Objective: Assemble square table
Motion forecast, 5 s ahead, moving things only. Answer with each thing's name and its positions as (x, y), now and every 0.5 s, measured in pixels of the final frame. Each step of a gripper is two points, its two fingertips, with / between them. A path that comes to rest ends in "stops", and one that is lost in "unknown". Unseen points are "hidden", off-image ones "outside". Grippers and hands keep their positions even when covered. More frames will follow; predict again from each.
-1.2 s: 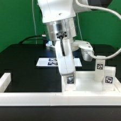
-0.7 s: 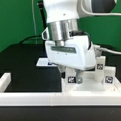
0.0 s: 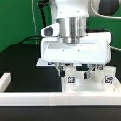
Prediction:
gripper: (64, 77)/(85, 78) (69, 77)/(78, 78) (75, 76)/(79, 79) (78, 78)/(76, 82) (76, 74)/(81, 81) (68, 74)/(86, 79) (63, 76)/(81, 78) (66, 76)/(75, 78) (65, 76)/(74, 78) (64, 67)/(82, 70) (59, 38)/(79, 37)

